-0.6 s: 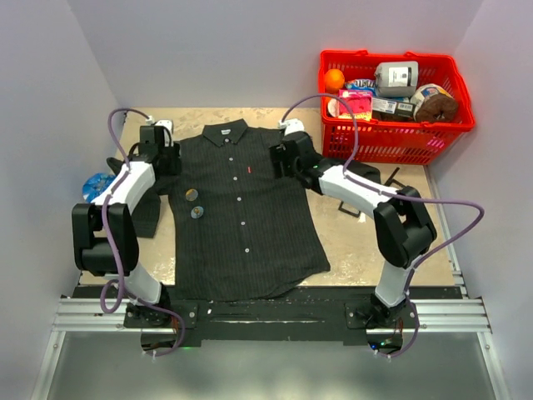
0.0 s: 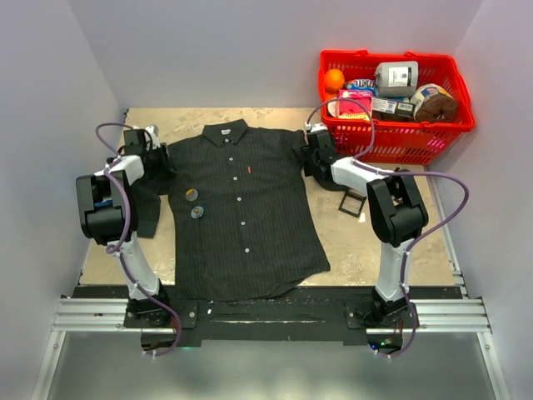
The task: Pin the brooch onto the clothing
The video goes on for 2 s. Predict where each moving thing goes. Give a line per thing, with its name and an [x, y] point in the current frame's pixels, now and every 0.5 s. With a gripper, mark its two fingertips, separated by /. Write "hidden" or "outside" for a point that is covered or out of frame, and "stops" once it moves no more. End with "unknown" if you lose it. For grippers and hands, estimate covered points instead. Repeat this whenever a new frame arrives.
robot's left gripper: [166, 173]/[177, 170] [166, 174]/[176, 171] [163, 174]/[174, 172] [158, 158]/[181, 157] [155, 141]/[183, 143]
robot's right gripper: [312, 169]/[328, 165] [325, 173]/[326, 173] [339, 172]/[341, 171] [324, 173]/[346, 165] [314, 139]/[343, 132]

